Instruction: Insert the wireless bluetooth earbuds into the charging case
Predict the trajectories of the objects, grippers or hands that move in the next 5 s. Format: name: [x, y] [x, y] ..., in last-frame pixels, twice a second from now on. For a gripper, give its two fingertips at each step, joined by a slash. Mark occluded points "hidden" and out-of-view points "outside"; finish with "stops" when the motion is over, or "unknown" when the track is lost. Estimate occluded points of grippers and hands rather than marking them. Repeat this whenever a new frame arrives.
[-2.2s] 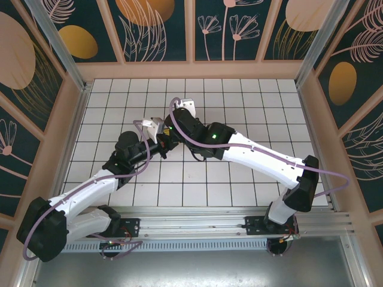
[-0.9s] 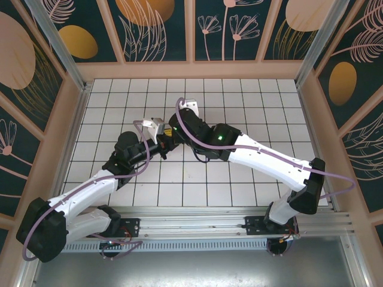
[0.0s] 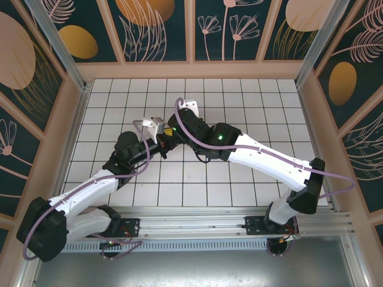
robot's left gripper: [180, 131]/[181, 132] [180, 131]/[181, 132] [181, 130]/[182, 131] [182, 129]/[183, 130] [179, 136]/[180, 137] [174, 142]/[175, 143] [173, 144]/[174, 145] stops
robot's right gripper: [181, 125]/[182, 125] [181, 128]/[182, 128] [174, 129]/[185, 127] [181, 117]/[191, 117] [215, 114]/[220, 116] [205, 129]/[210, 132] [197, 129]/[204, 132] [194, 129]/[202, 131] [196, 132]/[203, 133] stops

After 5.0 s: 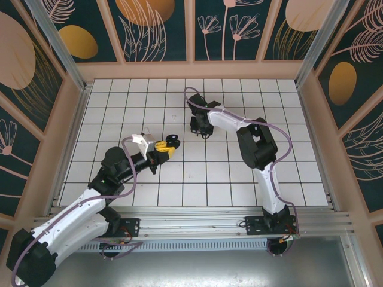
black charging case: [172, 142] [177, 139] [187, 132] [197, 124] [198, 124] [199, 125] [199, 126] [199, 125] [201, 128] [205, 133] [207, 136]
black earbud: [198, 133] hidden hidden hidden hidden hidden hidden hidden hidden [209, 136] [209, 138]
robot's left gripper: [171, 146]/[172, 147] [174, 145]/[175, 146] [188, 134]/[188, 135] [196, 127]/[197, 128] [197, 128]/[198, 129] [198, 129]/[199, 130] [198, 130]/[198, 131] [198, 129]/[199, 130] [198, 129]/[199, 130] [203, 136]/[204, 137] [204, 140]/[205, 141]
robot's right gripper: [198, 131]/[201, 132] [201, 117]/[203, 118] [208, 111]/[211, 111] [212, 114]/[215, 115] [207, 113]/[210, 113] [202, 118]/[205, 119] [203, 121]/[205, 121] [202, 122]/[205, 123] [198, 124]/[207, 124] [214, 111]/[222, 113] [200, 126]/[206, 128]

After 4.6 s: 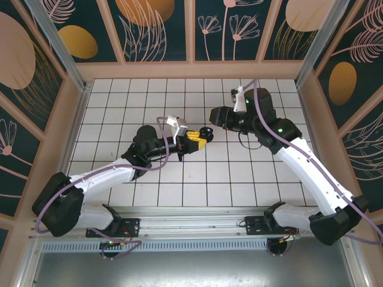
black charging case: [206, 135] [207, 137] [202, 133] [187, 107] [150, 105] [133, 103] stops
robot's left gripper: [204, 138]/[204, 139] [204, 140]/[205, 141] [199, 135]/[200, 136] [186, 113]/[187, 113] [150, 104]/[151, 104] [129, 105]/[130, 104] [127, 107]/[131, 101] [114, 100]/[123, 94] [118, 134]/[126, 128] [116, 140]/[126, 132] [103, 135]/[117, 126]
robot's right gripper: [210, 115]/[217, 117] [200, 126]/[206, 128] [212, 122]/[217, 122] [225, 128]/[233, 131] [223, 133]/[230, 137] [217, 135]/[224, 138] [217, 134]/[224, 138] [207, 132]/[215, 135] [160, 141]/[168, 141] [149, 148]/[161, 148] [148, 150]/[160, 151]

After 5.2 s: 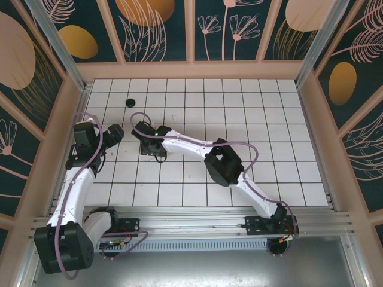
robot's left gripper: [103, 137]/[118, 128] [104, 137]/[119, 129] [116, 136]/[129, 131] [131, 137]/[139, 135] [154, 134]/[159, 140] [167, 133]/[170, 142] [171, 136]/[173, 144] [175, 141]/[175, 142] [173, 140]/[173, 141] [173, 144]/[173, 145] [172, 139]/[173, 140]
robot's right gripper: [148, 150]/[159, 151] [149, 149]/[156, 149] [164, 150]/[166, 150] [175, 146]/[177, 145] [180, 135]/[181, 134] [180, 139]/[181, 138] [180, 141]/[181, 140] [181, 142]/[182, 141] [179, 141]/[181, 138] [186, 133]/[190, 131] [185, 137]/[191, 134]

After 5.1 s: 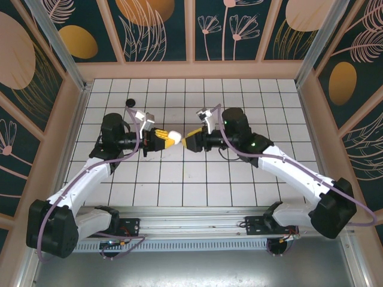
white charging case: [174, 138] [170, 133] [169, 131] [169, 131] [170, 134] [166, 131] [154, 129] [147, 129] [146, 130] stops
robot's left gripper: [172, 138]/[173, 139] [169, 135]/[169, 136] [167, 134]/[168, 134] [167, 134]/[168, 135] [168, 138]/[169, 139] [165, 134]/[165, 134] [153, 130]/[153, 131] [144, 134]/[145, 135] stops
robot's right gripper: [183, 141]/[188, 136] [173, 137]/[178, 132] [172, 134]/[177, 131] [173, 131]/[177, 128] [175, 124]/[180, 123] [182, 116]/[189, 115] [170, 109]/[177, 110] [139, 117]/[147, 115] [140, 124]/[147, 121] [142, 130]/[149, 127] [146, 129]/[149, 127]

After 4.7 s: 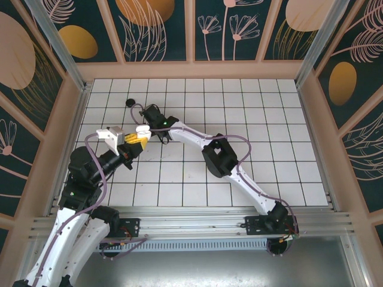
white charging case: [144, 132] [144, 132] [150, 135] [156, 138] [160, 139] [161, 139] [163, 138] [165, 140] [172, 143] stops
robot's left gripper: [142, 136]/[143, 137] [142, 136]/[143, 136] [149, 139]/[149, 139] [157, 143]/[158, 143] [159, 144]/[160, 144] [161, 143]/[162, 143] [161, 141]/[162, 142] [163, 143]/[164, 143] [170, 146]/[171, 146] stops
robot's right gripper: [144, 130]/[149, 127] [147, 129]/[149, 128] [165, 137]/[166, 136] [186, 134]/[188, 133] [209, 151]/[210, 151] [214, 156]/[217, 157] [214, 155]/[220, 156] [213, 153]/[220, 154] [212, 157]/[219, 157] [214, 160]/[220, 160] [217, 158]/[219, 157]

